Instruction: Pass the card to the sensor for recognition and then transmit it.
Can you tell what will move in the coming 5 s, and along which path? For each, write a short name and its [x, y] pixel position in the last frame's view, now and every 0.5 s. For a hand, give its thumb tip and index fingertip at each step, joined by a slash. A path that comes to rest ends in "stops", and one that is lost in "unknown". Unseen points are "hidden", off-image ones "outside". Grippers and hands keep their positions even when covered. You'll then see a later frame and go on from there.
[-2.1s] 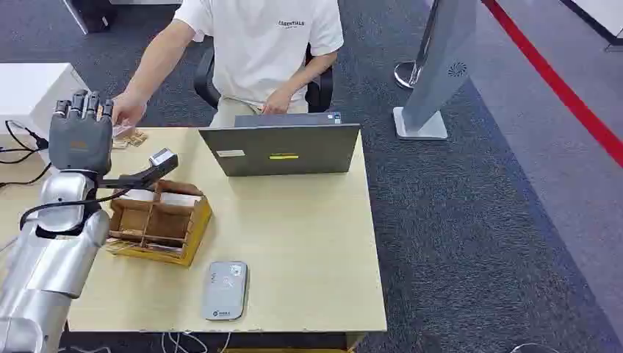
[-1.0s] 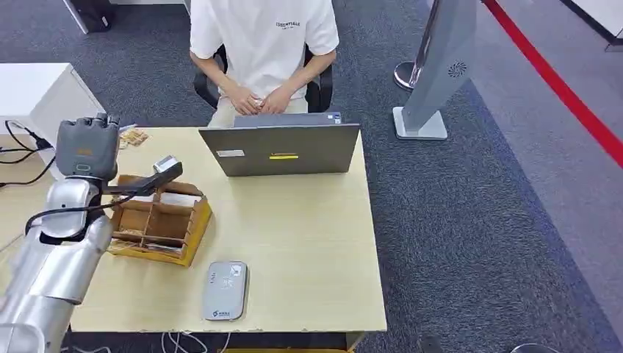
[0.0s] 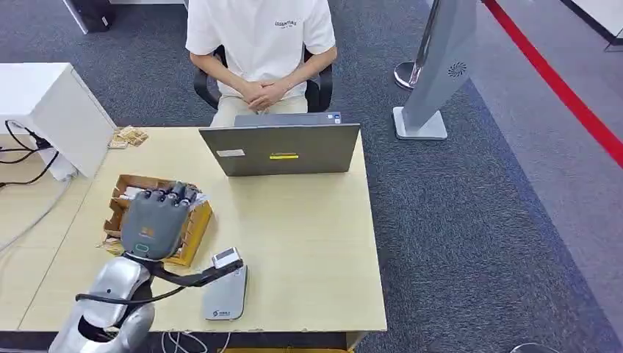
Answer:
white ID card: [193, 201] [202, 240] [202, 269] [207, 280] [212, 291] [213, 300] [212, 305] [195, 290] [142, 223] [117, 159] [119, 151]
robot hand: [184, 206]/[192, 193] [193, 244]/[200, 231] [194, 272]/[201, 259] [197, 283]/[203, 272] [201, 295]/[206, 285] [201, 302]/[207, 292] [201, 307]/[207, 297] [184, 293]/[190, 283] [128, 231]/[133, 218] [106, 168]/[111, 153] [109, 158]/[114, 138]
human hand on the left: [267, 86]/[268, 98] [267, 87]/[268, 100] [268, 81]/[270, 94] [269, 79]/[273, 94] [270, 78]/[275, 94] [269, 76]/[274, 90] [268, 78]/[273, 91] [263, 88]/[268, 98] [255, 103]/[255, 113] [262, 107]/[258, 116] [260, 107]/[256, 116]
human hand on the right: [252, 87]/[244, 100] [254, 89]/[248, 103] [252, 83]/[245, 96] [251, 81]/[244, 93] [250, 80]/[243, 91] [252, 78]/[244, 86] [254, 78]/[246, 86] [243, 84]/[235, 95] [197, 82]/[187, 100] [148, 121]/[132, 145] [139, 124]/[129, 143]

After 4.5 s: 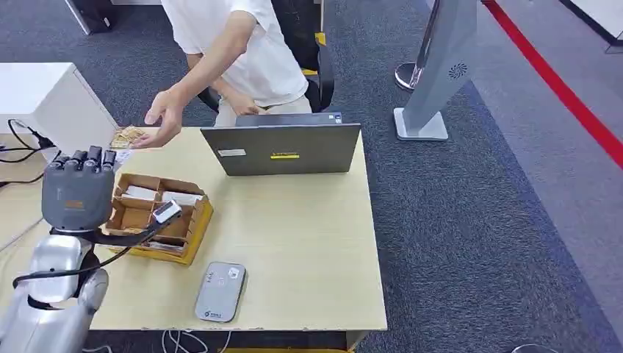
white ID card: [117, 159] [119, 151] [121, 144] [153, 147] [188, 150] [196, 144] stops
robot hand: [106, 168]/[111, 153] [109, 158]/[114, 138] [113, 148]/[118, 124] [122, 145]/[128, 114] [132, 179]/[139, 141] [136, 230]/[142, 187] [141, 250]/[151, 204] [139, 248]/[151, 204] [148, 247]/[161, 204] [157, 246]/[171, 204] [160, 247]/[173, 212]
human hand on the left: [262, 107]/[258, 116] [260, 107]/[256, 116] [258, 107]/[253, 116] [255, 107]/[250, 117] [254, 107]/[249, 117] [256, 107]/[251, 116] [254, 105]/[250, 115] [253, 98]/[249, 111] [257, 97]/[253, 110] [260, 95]/[257, 109] [263, 95]/[260, 108]
human hand on the right: [148, 121]/[132, 145] [139, 124]/[129, 143] [131, 127]/[126, 140] [154, 136]/[156, 142] [186, 139]/[191, 143] [193, 135]/[199, 138] [206, 97]/[213, 105] [244, 99]/[240, 112] [248, 98]/[246, 112] [252, 96]/[251, 111] [254, 95]/[254, 111]

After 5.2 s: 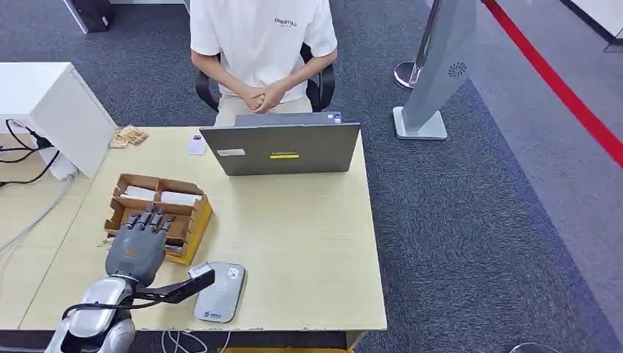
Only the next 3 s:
yellow cardboard organizer box: [159, 220] [159, 220] [160, 217] [156, 206] stops
tan patterned card: [120, 244] [120, 244] [121, 243] hidden [101, 84] [126, 107] [147, 135]
robot hand: [160, 248]/[172, 217] [156, 246]/[165, 229] [158, 244]/[168, 229] [139, 206]/[148, 193] [109, 120]/[116, 103] [121, 111]/[127, 93] [138, 139]/[142, 94]
human hand on the left: [264, 95]/[261, 108] [264, 96]/[261, 108] [259, 94]/[258, 108] [255, 105]/[251, 115] stops
human hand on the right: [255, 95]/[255, 111] [255, 96]/[254, 111] [251, 92]/[247, 105] [184, 110]/[185, 137] [129, 87]/[127, 102] [131, 102]/[128, 111] [154, 136]/[146, 150]

